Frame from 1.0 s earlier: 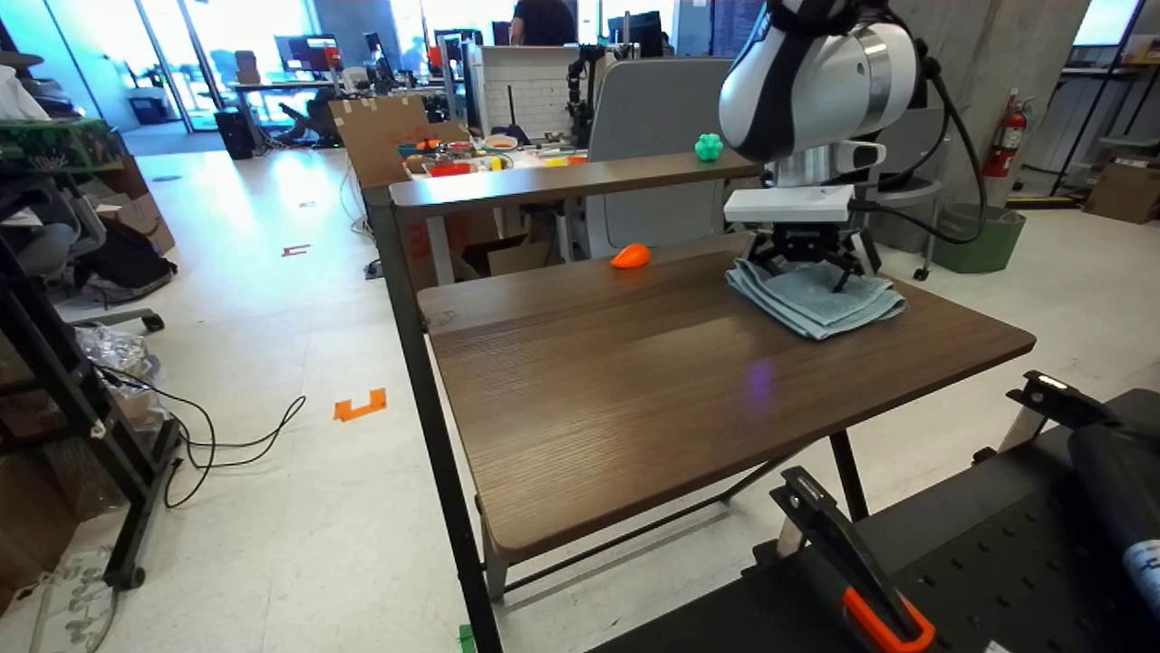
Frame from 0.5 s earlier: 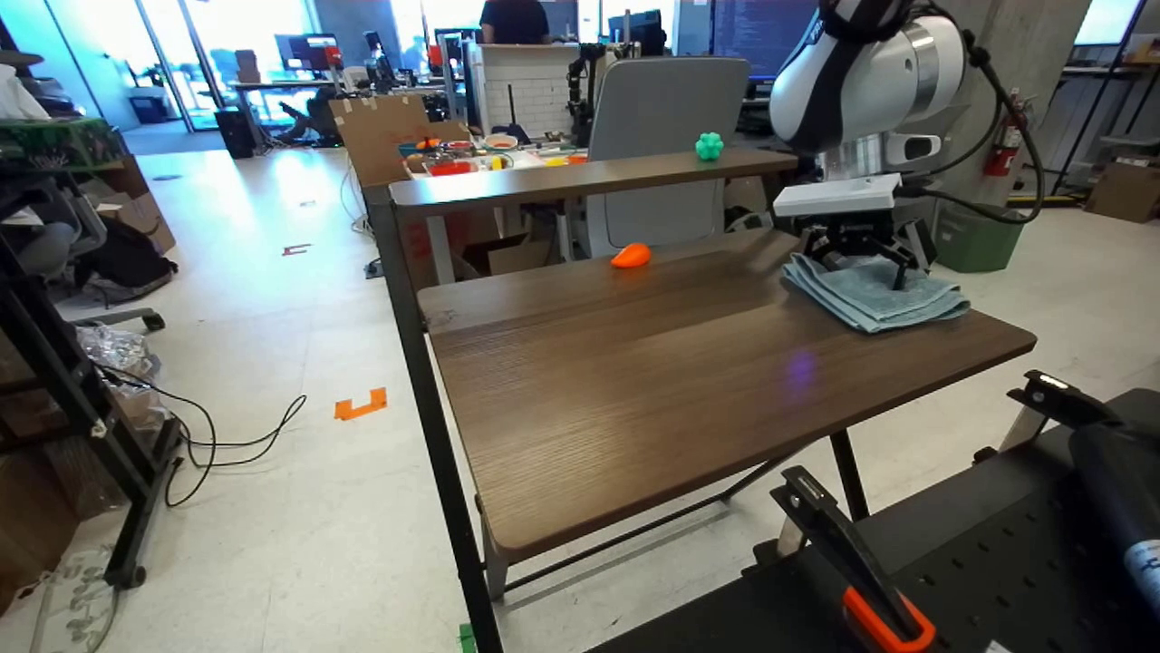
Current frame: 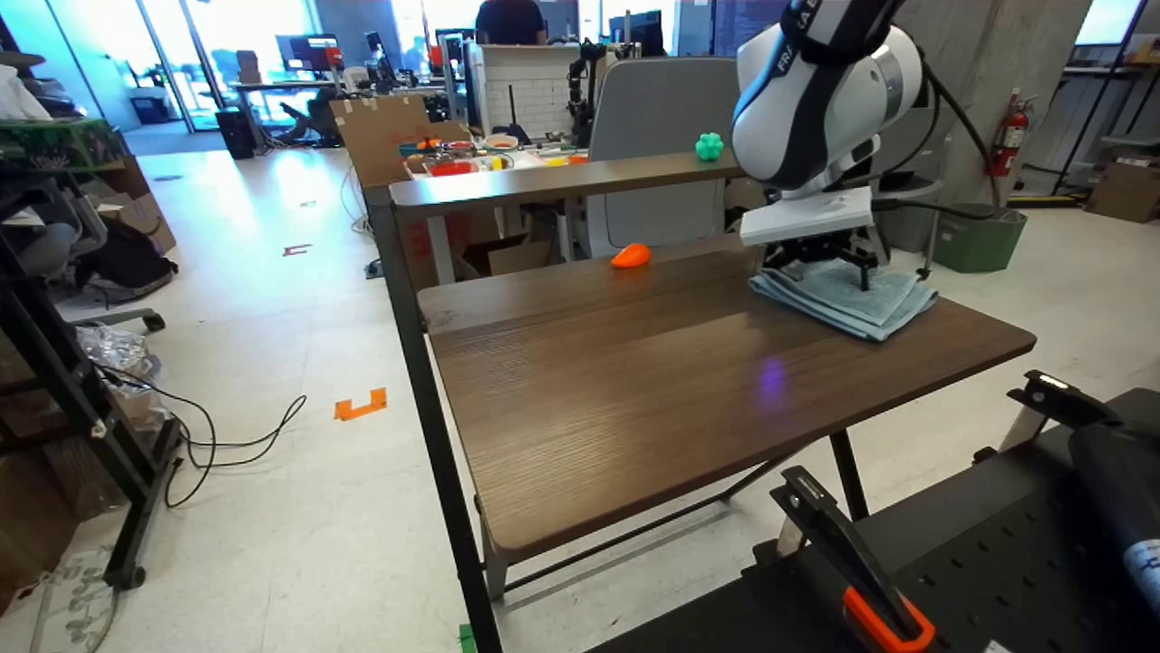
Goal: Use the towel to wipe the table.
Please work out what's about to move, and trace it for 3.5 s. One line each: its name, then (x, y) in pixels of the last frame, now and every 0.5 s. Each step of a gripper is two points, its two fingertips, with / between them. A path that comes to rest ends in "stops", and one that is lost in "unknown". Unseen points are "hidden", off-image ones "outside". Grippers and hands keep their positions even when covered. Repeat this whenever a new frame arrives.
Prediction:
folded light blue towel: (846, 298) (799, 320) (855, 330) (881, 312) (853, 288) (788, 287) (717, 304) (669, 322)
gripper: (865, 290)/(798, 298) (814, 305)/(746, 322) (875, 305)/(802, 329) (925, 304)/(850, 314) (876, 303)/(813, 291) (807, 291)/(754, 269) (735, 308)/(676, 289) (688, 325)/(621, 306)

